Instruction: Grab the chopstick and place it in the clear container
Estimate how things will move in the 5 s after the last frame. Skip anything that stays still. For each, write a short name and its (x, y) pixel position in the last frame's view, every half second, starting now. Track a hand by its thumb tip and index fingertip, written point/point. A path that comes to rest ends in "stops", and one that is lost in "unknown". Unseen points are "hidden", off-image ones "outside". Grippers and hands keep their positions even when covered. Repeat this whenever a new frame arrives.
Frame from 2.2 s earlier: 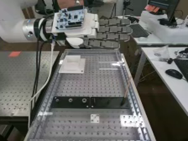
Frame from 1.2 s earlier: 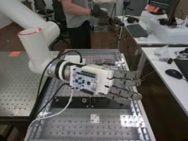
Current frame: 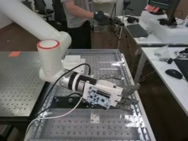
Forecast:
five-fingered robot hand: (123, 79)/(139, 85) (124, 79)/(132, 81) (126, 79)/(134, 82) (127, 82)/(134, 84) (127, 83)/(132, 84) (126, 84)/(130, 84) (127, 85)/(132, 85) (127, 87)/(135, 87) (127, 87)/(136, 87) (126, 87)/(132, 86) (127, 85)/(130, 84)

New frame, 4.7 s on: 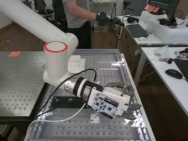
wooden chopstick: (125, 90) (127, 88) (123, 77) (116, 61) (108, 45) (104, 42) (103, 46) (102, 49) (102, 50) hidden hidden
five-fingered robot hand: (126, 86)/(129, 86) (127, 85)/(131, 83) (123, 74)/(128, 73) (115, 58)/(119, 58) (106, 42)/(111, 43) (102, 40)/(107, 40) (101, 46)/(105, 46) (101, 49)/(105, 49) (101, 51)/(105, 50) (102, 52)/(106, 52) (104, 54)/(108, 54)
gloved human hand: (110, 19)/(111, 21) (112, 17)/(113, 18) (110, 13)/(111, 15) (105, 8)/(107, 10) (101, 3)/(102, 6) (99, 3)/(101, 6) (99, 6)/(101, 9) (100, 7)/(101, 10) (100, 8)/(102, 11) (101, 8)/(103, 11) (102, 9)/(104, 12)

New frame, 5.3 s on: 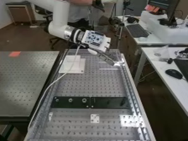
wooden chopstick: hidden hidden (108, 59) (109, 60) (109, 61) (109, 62) (109, 62) stops
five-fingered robot hand: (105, 54)/(109, 54) (106, 56)/(111, 55) (107, 57)/(112, 56) (108, 58)/(112, 58) (108, 59)/(112, 58) (108, 60)/(112, 58) (108, 60)/(114, 55) (108, 61)/(113, 58) (106, 60)/(115, 59) (105, 59)/(116, 60) (107, 49)/(122, 47)
gloved human hand: (103, 9)/(105, 12) (103, 10)/(105, 13) (104, 11)/(106, 14) (105, 12)/(107, 15) (105, 13)/(107, 16) (104, 14)/(107, 17) (105, 14)/(108, 18) (104, 15)/(108, 18) (104, 14)/(108, 17) (103, 13)/(108, 16) outside

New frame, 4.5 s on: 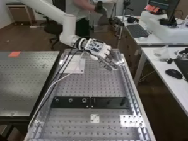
five-fingered robot hand: (105, 59)/(116, 60) (107, 49)/(122, 47) (109, 38)/(127, 34) (106, 40)/(121, 41) (109, 33)/(128, 35) (114, 26)/(134, 26) (121, 21)/(141, 17) (129, 22)/(150, 18) (134, 21)/(155, 18) (135, 20)/(156, 17) (134, 19)/(156, 16)

